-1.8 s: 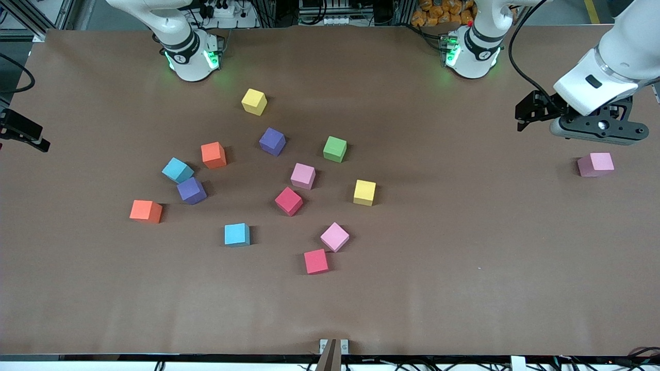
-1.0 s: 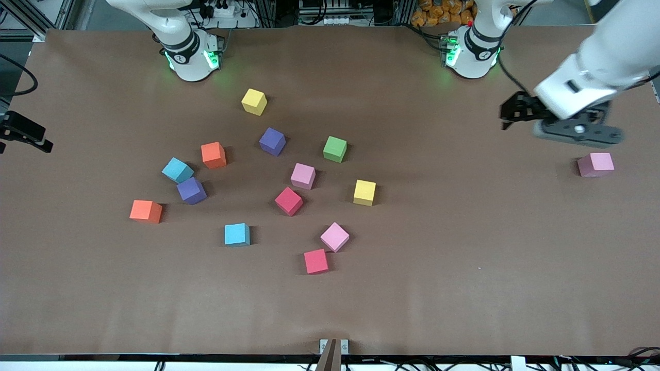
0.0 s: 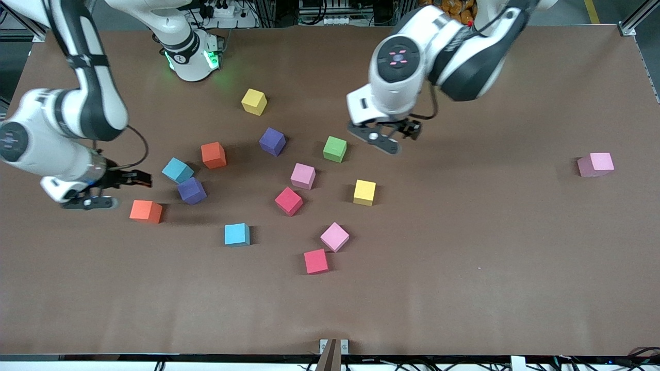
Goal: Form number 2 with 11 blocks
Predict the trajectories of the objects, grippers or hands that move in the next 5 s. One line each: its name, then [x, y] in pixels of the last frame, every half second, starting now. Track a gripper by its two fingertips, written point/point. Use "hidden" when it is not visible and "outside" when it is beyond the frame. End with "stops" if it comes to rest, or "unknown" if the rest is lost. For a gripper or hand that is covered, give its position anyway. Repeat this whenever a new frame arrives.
robot's left gripper: [374, 119]/[403, 135] [328, 121]/[353, 136] [313, 127]/[337, 140] [281, 96]/[307, 104] [246, 78]/[272, 87] [238, 87]/[261, 98] [240, 92]/[262, 103] [242, 90]/[264, 101] [243, 93]/[264, 105] [244, 95]/[262, 105] [247, 103]/[259, 110]
robot's right gripper: [120, 185]/[149, 184] [150, 177]/[177, 179] [148, 167]/[171, 177] [154, 166]/[176, 176] [155, 168]/[177, 178] [159, 170]/[181, 181] [161, 167]/[182, 178] [161, 165]/[183, 176] [162, 165]/[183, 176] [162, 170]/[184, 180] [161, 171]/[183, 181]

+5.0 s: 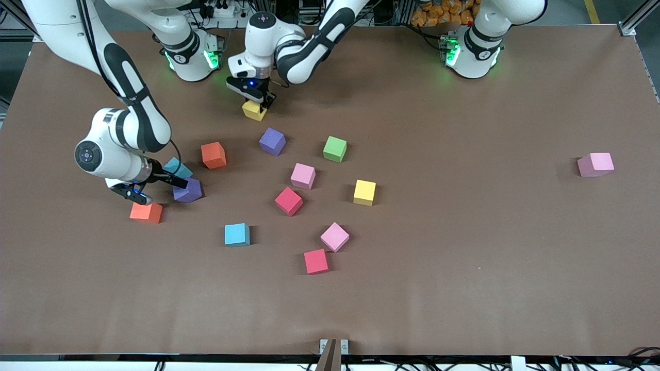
yellow block: [255, 108] [260, 124] stops
robot's left gripper: [247, 103]/[259, 109] [253, 122]/[267, 125] [253, 122]/[267, 126] [253, 123]/[268, 126] [253, 124]/[268, 126] [253, 124]/[268, 126] [253, 124]/[268, 126] [253, 125]/[274, 127] [254, 126]/[278, 128] [250, 125]/[275, 127] [245, 121]/[271, 124]

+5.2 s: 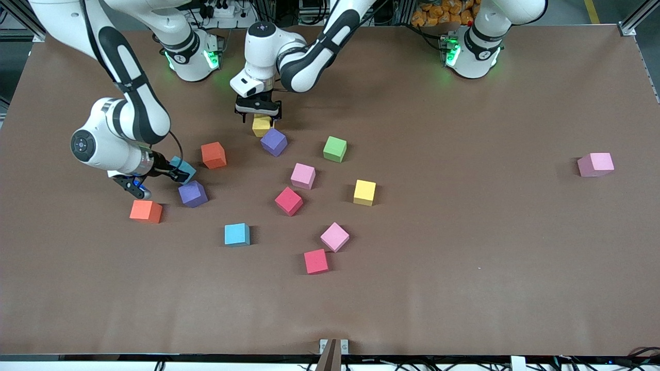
light blue block: [181, 170] [185, 168] [184, 167] [188, 167] [200, 167] [204, 167] [217, 163] [241, 150] [271, 134] [284, 119] [283, 120]
robot's left gripper: [244, 120]/[270, 123] [243, 119]/[269, 122] [246, 120]/[271, 123] [252, 115]/[278, 118] [261, 122]/[287, 126] [289, 139]/[315, 148] [314, 139]/[334, 154] [330, 146]/[350, 161] [323, 142]/[346, 154] stops
robot's right gripper: [175, 167]/[187, 176] [178, 166]/[190, 173] [177, 165]/[190, 172] [181, 165]/[194, 172] [193, 165]/[206, 172] [197, 165]/[210, 172] [209, 161]/[223, 168] [233, 148]/[249, 154] [265, 124]/[282, 126] [278, 109]/[294, 110] [273, 113]/[289, 113]

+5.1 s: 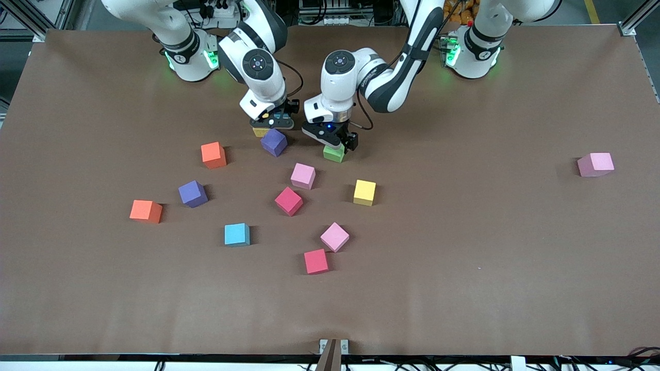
green block: [335, 148] [335, 148] [335, 148] [334, 149] [333, 151] [335, 154] [329, 150] [314, 146] stops
robot's left gripper: [322, 139]/[344, 151] [323, 141]/[345, 153] [323, 143]/[343, 153] [325, 145]/[339, 153] [324, 147]/[337, 153] [327, 148]/[340, 155] [322, 144]/[334, 152] [306, 137]/[318, 147] stops
robot's right gripper: [273, 113]/[289, 114] [273, 116]/[289, 116] [273, 117]/[289, 117] [274, 118]/[289, 119] [276, 115]/[290, 120] [284, 113]/[295, 123] [287, 114]/[296, 126] [289, 114]/[296, 128] [284, 116]/[290, 130] [282, 117]/[287, 131] [281, 120]/[284, 134]

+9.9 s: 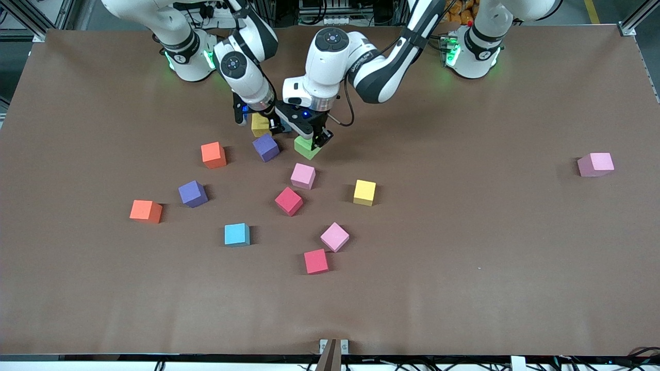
green block: [307, 146] [307, 146] [307, 146] [307, 146] [306, 147] [306, 147] [308, 147] [314, 145] [307, 125] [311, 116] [315, 109]
robot's left gripper: [300, 137]/[311, 147] [300, 137]/[311, 147] [299, 137]/[311, 147] [299, 137]/[311, 148] [299, 137]/[311, 148] [298, 138]/[310, 148] [300, 139]/[311, 149] [307, 137]/[315, 149] [300, 114]/[305, 127] [307, 105]/[310, 119] [310, 99]/[312, 113]
robot's right gripper: [280, 116]/[282, 129] [278, 111]/[282, 132] [278, 111]/[282, 133] [279, 113]/[283, 135] [280, 114]/[284, 136] [279, 107]/[285, 129] [271, 106]/[279, 128] [257, 122]/[268, 143] [253, 135]/[266, 154] [255, 140]/[269, 159] [257, 141]/[269, 158]

